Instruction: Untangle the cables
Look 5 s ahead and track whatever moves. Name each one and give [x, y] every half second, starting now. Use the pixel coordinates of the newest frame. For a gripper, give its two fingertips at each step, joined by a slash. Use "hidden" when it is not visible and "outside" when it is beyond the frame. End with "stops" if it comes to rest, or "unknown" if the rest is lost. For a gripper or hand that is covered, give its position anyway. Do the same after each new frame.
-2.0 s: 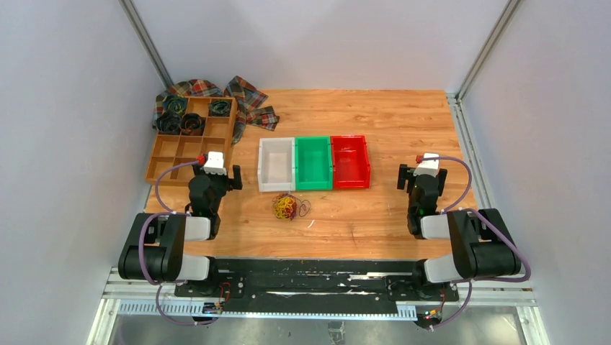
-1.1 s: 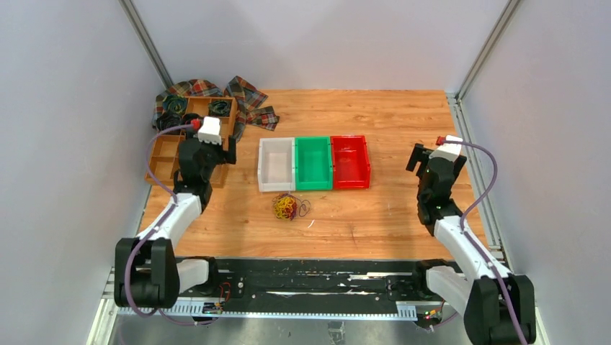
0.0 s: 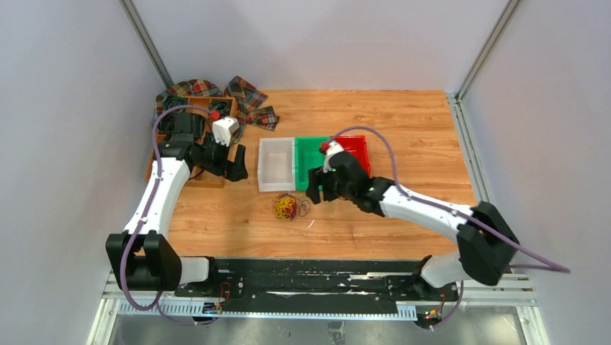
tangled cable bundle: [288, 207] [288, 207] [286, 206] [285, 206] [285, 206] [285, 205] [273, 205] [261, 206] [261, 205] [258, 206] [252, 209]
thin yellow cable: [284, 207] [284, 207] [282, 206] [282, 206] [282, 206] [281, 205] [268, 205] [257, 206] [253, 205] [247, 206] [241, 208]
robot's left gripper: [226, 166]/[247, 175] [228, 175]/[248, 185] [230, 176]/[250, 187] [244, 181]/[260, 193] [244, 180]/[260, 193] [243, 180]/[259, 193] [247, 184]/[261, 197] [260, 193]/[263, 197] [255, 197]/[256, 199] [242, 199]/[244, 200] [234, 200]/[234, 200]
robot's right gripper: [307, 192]/[324, 185] [283, 198]/[287, 196] [281, 194]/[281, 193] [276, 191]/[280, 188] [285, 201]/[289, 199] [283, 198]/[284, 198] [271, 196]/[271, 196] [263, 193]/[263, 193] [297, 180]/[297, 180] [325, 161]/[326, 161] [361, 134]/[361, 134]

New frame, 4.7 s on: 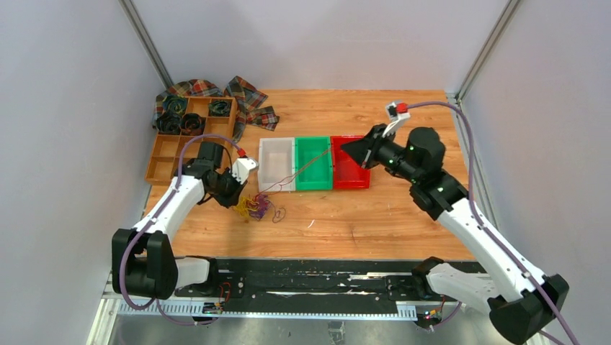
tangled cable bundle: [256, 207] [250, 209] [253, 203] [259, 203] [261, 200] [268, 199] [276, 198] [269, 206] [258, 213] [266, 207] [283, 198]
thin yellow cable: [244, 207] [240, 209] [245, 199] [251, 199] [254, 197] [260, 194] [266, 192] [262, 199] [256, 205] [264, 201] [277, 195]
robot's left gripper: [237, 202]/[237, 203] [230, 205]/[230, 206] [239, 192]/[239, 193] [245, 194]/[245, 194] [253, 191]/[253, 192] [256, 184]/[256, 184] [245, 178]/[245, 178] [256, 189]/[256, 190] stops
robot's right gripper: [342, 145]/[342, 145] [377, 122]/[377, 122] [318, 158]/[327, 155] [267, 200]/[278, 189] [258, 197]/[263, 190] [274, 199]/[274, 198] [287, 191]/[287, 190] [275, 196]/[285, 187] [260, 188]/[267, 180] [260, 191]/[267, 182] [275, 177]/[275, 176]

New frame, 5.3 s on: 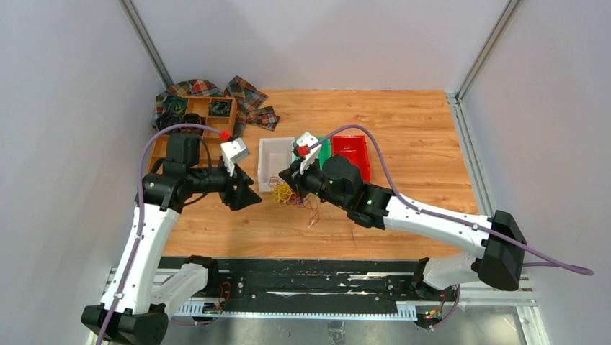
tangled cable bundle: [291, 194] [270, 211] [273, 215] [259, 226] [260, 229] [260, 224] [260, 214] [262, 219] [266, 228] [271, 233] [273, 233]
thin yellow cable: [284, 193] [268, 205] [269, 210] [260, 217] [259, 220] [257, 214] [256, 205] [259, 212] [265, 225] [271, 235] [273, 237]
robot's left gripper: [253, 183]/[262, 199] [257, 181]/[266, 199] [259, 185]/[261, 191] [259, 184]/[264, 198] [264, 185]/[268, 202] [268, 199]/[268, 199] [265, 189]/[265, 190] [264, 188]/[264, 189] [265, 185]/[265, 187] [266, 168]/[267, 169] [262, 166]/[262, 167]
robot's right gripper: [279, 174]/[280, 173] [266, 182]/[266, 182] [261, 196]/[262, 196] [253, 202]/[253, 201] [254, 204]/[254, 204] [254, 194]/[254, 193] [276, 177]/[281, 172] [262, 188]/[267, 181] [251, 194]/[251, 192] [261, 197]/[261, 197] [273, 197]/[274, 196]

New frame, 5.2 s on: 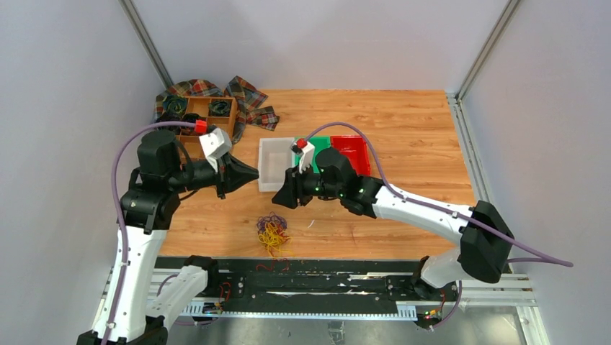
tangled cable bundle: [273, 233] [273, 233] [273, 233] [273, 232] [275, 225] [276, 210] [275, 211] [275, 213] [274, 214] [274, 217] [274, 221]
thin yellow cable: [273, 237] [273, 237] [273, 237] [274, 235] [276, 220] [277, 204] [276, 204] [274, 206] [272, 208] [270, 207] [267, 199]
robot's left gripper: [259, 172]/[260, 174] [260, 201]/[265, 213] [271, 216]/[270, 226] [273, 224]/[273, 225] [274, 207]/[274, 207] [273, 189]/[273, 189] [271, 188]/[271, 188] [270, 186]/[270, 186] [269, 184]/[269, 184] [269, 183]/[269, 183] [273, 182]/[273, 182]
robot's right gripper: [272, 200]/[279, 196] [281, 225]/[286, 222] [307, 223]/[311, 220] [310, 222]/[312, 221] [304, 214]/[307, 213] [286, 195]/[297, 190] [276, 190]/[285, 185] [268, 196]/[277, 188] [278, 195]/[288, 186] [265, 202]/[277, 190] [257, 187]/[270, 175]

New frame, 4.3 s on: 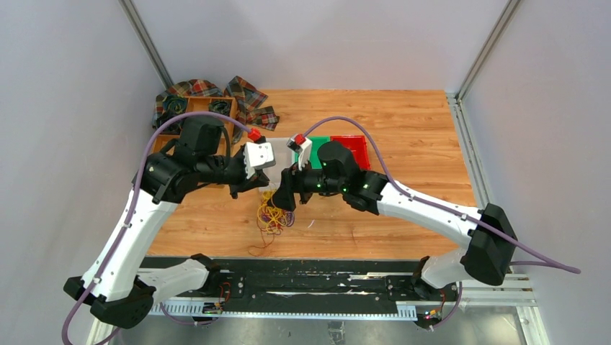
tangled cable bundle: [274, 215] [274, 219] [273, 224] [273, 228] [273, 227] [273, 226] [268, 222] stops
thin yellow cable: [270, 210] [268, 201] [266, 193] [264, 185] [254, 146] [245, 116] [196, 68] [143, 35] [182, 104] hidden hidden
robot's left gripper: [269, 183]/[269, 183] [272, 182]/[272, 182] [271, 174]/[271, 174] [256, 146]/[256, 146] [246, 113]/[246, 113] [233, 80]/[233, 80] [179, 26]/[179, 26] outside [198, 58]/[198, 58] [262, 96]/[262, 96] [275, 110]/[275, 110]
robot's right gripper: [268, 203]/[279, 191] [259, 191]/[272, 180] [257, 191]/[270, 182] [269, 203]/[282, 198] [279, 198]/[293, 189] [254, 201]/[266, 183] [246, 206]/[256, 196] [253, 218]/[265, 212] [258, 181]/[274, 172] [277, 164]/[294, 158] [300, 164]/[316, 161]

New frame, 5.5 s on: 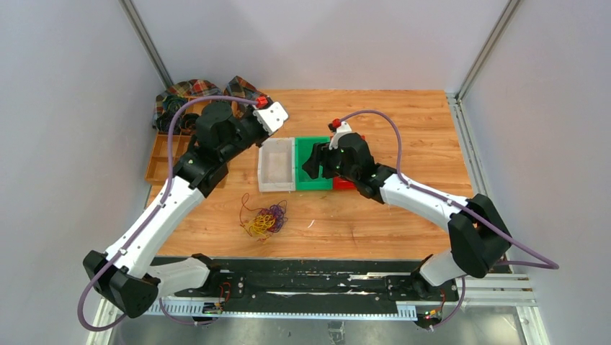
thin yellow cable: [274, 158] [275, 156] [275, 143] [276, 155] [280, 136] [276, 151] [276, 165] [276, 169] stops
robot's left gripper: [277, 113]/[277, 113] [273, 114]/[273, 114] [274, 103]/[274, 103] [274, 126]/[274, 126] [278, 98]/[278, 98] [281, 120]/[281, 120] [276, 139]/[276, 139] [283, 149]/[283, 149] [275, 151]/[275, 151] [272, 131]/[282, 154] [259, 144]/[267, 170]
robot's right gripper: [304, 166]/[320, 162] [311, 175]/[327, 172] [313, 175]/[328, 172] [316, 177]/[331, 174] [318, 173]/[334, 171] [322, 172]/[338, 169] [322, 172]/[338, 169] [327, 175]/[343, 173] stops

